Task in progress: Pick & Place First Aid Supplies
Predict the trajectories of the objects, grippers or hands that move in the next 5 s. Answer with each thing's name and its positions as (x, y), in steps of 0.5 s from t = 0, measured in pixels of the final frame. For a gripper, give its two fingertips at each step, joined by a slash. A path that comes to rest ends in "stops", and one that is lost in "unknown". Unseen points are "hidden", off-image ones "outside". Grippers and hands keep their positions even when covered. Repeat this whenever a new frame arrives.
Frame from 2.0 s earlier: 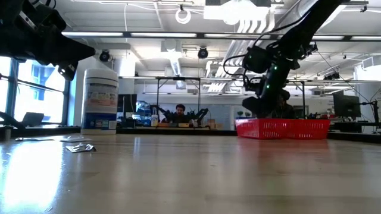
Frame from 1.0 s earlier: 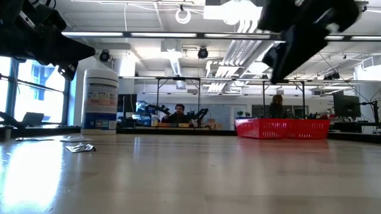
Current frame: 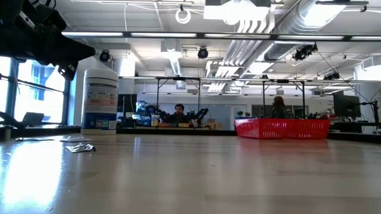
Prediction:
red and white printed packet: hidden hidden hidden (344, 164) (348, 166) (292, 158) (256, 153) (250, 151) (244, 149) (239, 134) (237, 110)
robot's right gripper: outside outside outside (353, 126)/(340, 133) outside/(376, 162) (352, 169)/(334, 165) (261, 130)/(257, 127) (234, 130)/(232, 128) (225, 144)/(224, 142) (230, 163)/(229, 161) (229, 135)/(229, 135)

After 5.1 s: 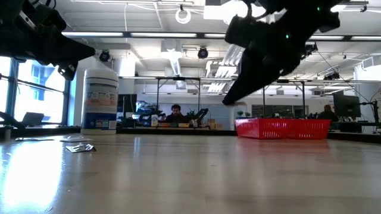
red and white printed packet: (236, 104) (252, 78) (271, 92) (283, 106) hidden hidden hidden hidden hidden hidden hidden
robot's left gripper: (91, 49)/(91, 49) (91, 49)/(91, 49) (91, 49)/(91, 49) (91, 49)/(91, 49) (91, 49)/(91, 49) (91, 49)/(91, 49) (91, 49)/(91, 49) (91, 49)/(91, 49) (93, 48)/(93, 48) (89, 64)/(89, 64) (85, 107)/(85, 107)
robot's right gripper: (224, 106)/(224, 106) (239, 66)/(239, 66) (262, 93)/(262, 93) (288, 115)/(288, 115) (291, 121)/(292, 121) (269, 110)/(274, 111) (210, 71)/(212, 74) (178, 81)/(178, 84) (172, 61)/(174, 65) (173, 60)/(175, 64) (175, 65)/(177, 70)

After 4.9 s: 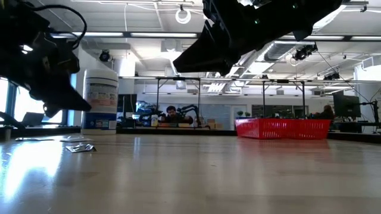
white square packet: (73, 140) (73, 140) (73, 140) (73, 140) (72, 140) (69, 140) (67, 141) (67, 140) (81, 129) (124, 102) (137, 99)
robot's left gripper: (88, 104)/(88, 104) (67, 112)/(68, 110) (69, 125)/(74, 121) (69, 134)/(75, 131) (69, 136)/(75, 133) (63, 140)/(66, 138) (61, 141)/(63, 140) (59, 143)/(59, 143) (88, 114)/(88, 114) (125, 90)/(125, 90) (138, 83)/(138, 83)
robot's right gripper: (175, 65)/(177, 69) (178, 73)/(181, 76) (178, 72)/(181, 76) (178, 73)/(181, 76) (179, 74)/(182, 77) (180, 75)/(182, 78) (181, 77)/(183, 79) (182, 79)/(184, 82) (182, 81)/(185, 83) (162, 96)/(170, 103) (137, 89)/(147, 100)

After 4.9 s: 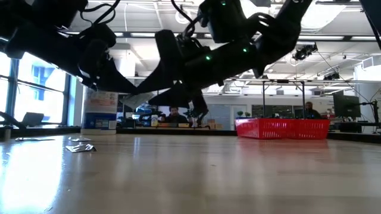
white square packet: (137, 99) (139, 96) (146, 103) (196, 88) (246, 85) (258, 109) hidden hidden hidden hidden hidden
robot's left gripper: (138, 83)/(138, 83) (140, 78)/(140, 78) (137, 85)/(138, 82) (133, 92)/(135, 89) (133, 95)/(138, 95) (144, 90)/(149, 88) (155, 70)/(161, 66) (106, 85)/(113, 83) (78, 115)/(88, 114) (69, 133)/(78, 131) (72, 136)/(78, 136)
robot's right gripper: (138, 91)/(149, 102) (137, 89)/(141, 94) (148, 103)/(148, 103) (196, 84)/(196, 84) (248, 85)/(249, 85) (258, 113)/(259, 113) (260, 125)/(263, 123) (246, 97)/(252, 95) (222, 73)/(226, 75) (220, 69)/(225, 70) (220, 70)/(225, 70)

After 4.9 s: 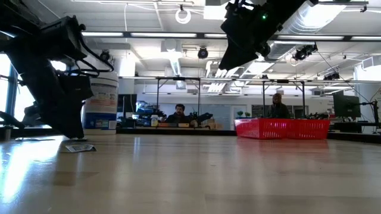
small white and orange packet: (76, 140) (91, 125) (105, 109) (135, 94) (154, 87) (161, 84) (168, 95) (224, 93) (278, 101) (297, 112) hidden
robot's left gripper: (73, 135)/(80, 134) (72, 138)/(75, 138) (100, 109)/(100, 109) (134, 81)/(134, 81) (155, 72)/(155, 72) (162, 62)/(162, 62) (160, 61)/(162, 61) (142, 54)/(147, 55) (139, 61)/(144, 61) stops
robot's right gripper: (220, 69)/(225, 70) (220, 70)/(225, 71) (195, 70)/(198, 73) (160, 85)/(165, 90) (159, 84)/(163, 92) (158, 81)/(160, 85) (160, 87)/(161, 87) (217, 104)/(218, 104) (292, 99)/(292, 99) (301, 120)/(302, 120) (299, 120)/(303, 117)

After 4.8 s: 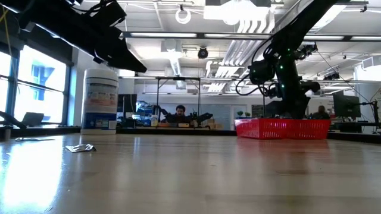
long flat bandage packet: (35, 140) (35, 140) (35, 140) (35, 140) (35, 140) (41, 140) (46, 140) (53, 140) (53, 140) (55, 140) (74, 140)
robot's left gripper: (141, 62)/(145, 61) (116, 74)/(120, 76) (64, 107)/(69, 109) (26, 119)/(33, 122) (16, 121)/(20, 120) outside (23, 135)/(21, 136) (33, 134)/(32, 135) (35, 139)/(34, 141) (40, 141)/(40, 141) (54, 134)/(54, 134)
robot's right gripper: (299, 121)/(302, 119) (295, 101)/(299, 98) (268, 86)/(272, 84) (250, 77)/(254, 76) (248, 76)/(252, 76) (249, 77)/(253, 76) (249, 76)/(253, 75) (249, 76)/(253, 76) (248, 77)/(252, 76) (241, 86)/(245, 86) (223, 95)/(227, 94)

